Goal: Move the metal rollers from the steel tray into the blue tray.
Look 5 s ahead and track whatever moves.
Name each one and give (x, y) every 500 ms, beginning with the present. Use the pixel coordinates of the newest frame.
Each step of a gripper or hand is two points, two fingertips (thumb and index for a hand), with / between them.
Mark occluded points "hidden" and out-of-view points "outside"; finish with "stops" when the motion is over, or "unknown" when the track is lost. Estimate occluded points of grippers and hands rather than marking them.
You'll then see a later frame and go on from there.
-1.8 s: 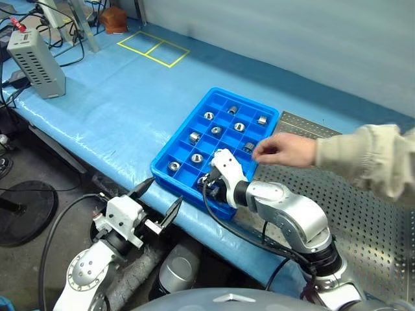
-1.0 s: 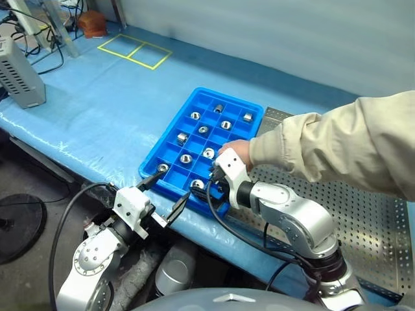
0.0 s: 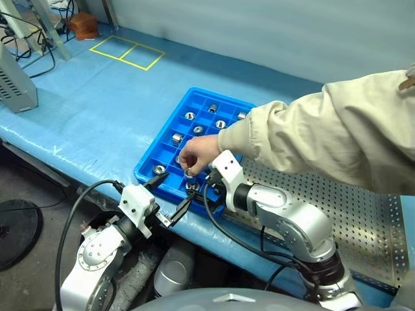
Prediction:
large shiny metal roller: (192, 186) (185, 183) (193, 152) (199, 147) (198, 135) hidden hidden (335, 198) (259, 183) stops
small metal roller: (189, 173) hidden (200, 139) (202, 153) (207, 122) hidden hidden hidden hidden (307, 185) (306, 188)
left gripper: (170, 172)/(196, 192) (171, 166)/(196, 188) (173, 167)/(197, 190) (172, 170)/(196, 192) (172, 172)/(197, 194) (172, 171)/(196, 194) (167, 173)/(192, 194) (163, 175)/(188, 194) (164, 179)/(188, 199) (165, 180)/(189, 201) (168, 181)/(192, 203)
human hand: (189, 174)/(182, 166) (187, 181)/(178, 177) (196, 133)/(188, 132) (200, 139)/(194, 129) (204, 126)/(199, 119) outside outside (338, 207)/(324, 188) outside (303, 194)/(299, 178) outside

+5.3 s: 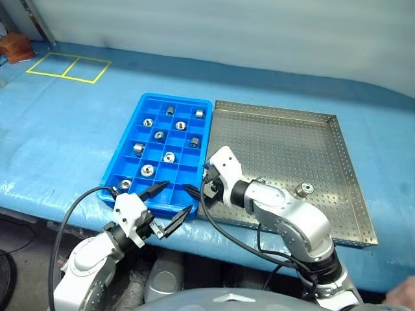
large shiny metal roller: (259, 183) (252, 183) (239, 178) (236, 176) (235, 176) (235, 176) (237, 176) hidden hidden hidden hidden
small metal roller: (305, 190) hidden (278, 174) (277, 173) (277, 173) (278, 173) (265, 150) (230, 153) (195, 156) (203, 171) (194, 177)
left gripper: (170, 181)/(193, 205) (182, 172)/(203, 198) (201, 164)/(221, 191) (211, 164)/(230, 193) (214, 167)/(232, 196) (212, 169)/(231, 197) (193, 159)/(216, 181) (170, 167)/(197, 187) (148, 176)/(178, 192) (154, 176)/(181, 193) (165, 170)/(191, 191)
right gripper: (182, 185)/(204, 166) (215, 158)/(243, 146) (253, 156)/(281, 151) (264, 163)/(290, 160) (266, 169)/(289, 168) (270, 174)/(285, 170) (257, 152)/(272, 146) (222, 155)/(236, 148) (187, 159)/(200, 151) (188, 169)/(206, 158) (208, 158)/(232, 148)

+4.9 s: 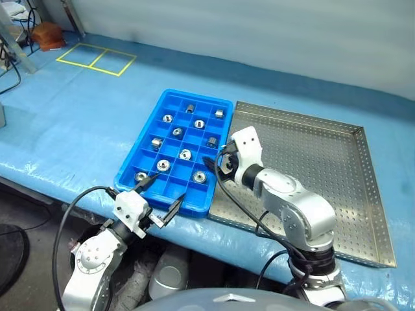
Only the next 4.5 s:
large shiny metal roller: hidden (247, 179) (242, 178) (238, 173) (213, 159) (186, 162) (187, 174) (199, 176) (204, 183) (198, 186)
small metal roller: (199, 177) (175, 178) hidden hidden (183, 177) hidden hidden hidden hidden (222, 178)
left gripper: (159, 174)/(185, 193) (191, 157)/(211, 182) (197, 161)/(218, 186) (199, 165)/(220, 189) (175, 170)/(200, 190) (145, 183)/(175, 199) (138, 189)/(169, 205) (146, 187)/(175, 205) (149, 182)/(176, 201) (137, 161)/(166, 179)
right gripper: (202, 157)/(226, 146) (233, 163)/(257, 157) (232, 172)/(250, 166) (231, 174)/(245, 168) (205, 162)/(219, 153) (177, 168)/(191, 156) (178, 182)/(194, 167) (190, 182)/(205, 169) (195, 187)/(208, 171) (196, 186)/(213, 163)

